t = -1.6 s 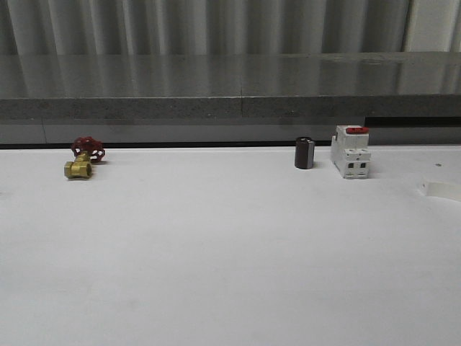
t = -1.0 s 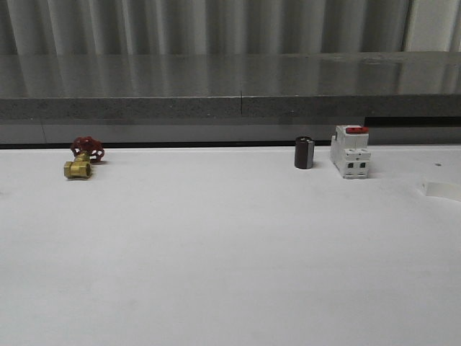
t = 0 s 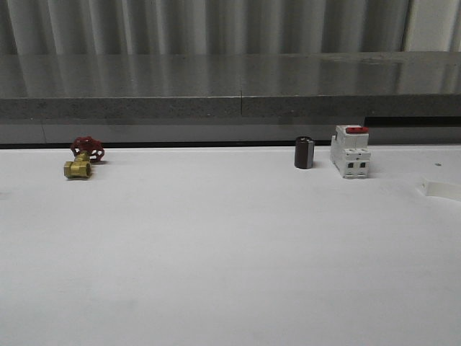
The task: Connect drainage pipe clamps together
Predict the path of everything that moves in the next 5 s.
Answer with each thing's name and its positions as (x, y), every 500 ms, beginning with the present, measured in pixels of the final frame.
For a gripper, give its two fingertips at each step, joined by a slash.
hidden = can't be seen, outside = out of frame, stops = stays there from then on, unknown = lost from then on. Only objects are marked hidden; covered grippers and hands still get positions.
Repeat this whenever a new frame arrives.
white half-ring pipe clamp: hidden hidden hidden hidden hidden hidden (109, 172) (166, 204) (166, 216) stops
robot's left gripper: outside outside outside outside outside outside (111, 186)/(124, 186) (148, 217)/(162, 217) (143, 202)/(175, 202) (82, 103)/(82, 103) outside

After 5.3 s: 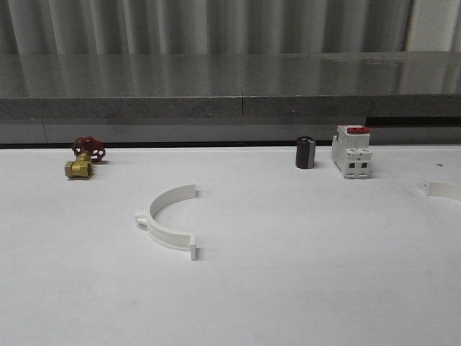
white half-ring pipe clamp: (460, 207) (460, 207) (460, 207) (460, 207) (460, 207) (458, 207) (453, 200) (384, 181) (303, 185) (245, 200) (230, 216)
robot's right gripper: outside outside outside outside outside outside outside (406, 187)/(424, 190) (321, 179)/(338, 181) (259, 201)/(275, 203) (247, 218)/(263, 220)

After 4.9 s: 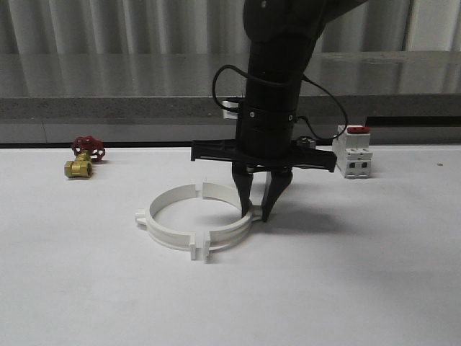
robot's right gripper: (247, 218)/(263, 220) (246, 216)/(262, 218) (237, 198)/(274, 199) (324, 132)/(324, 132) outside outside outside stops

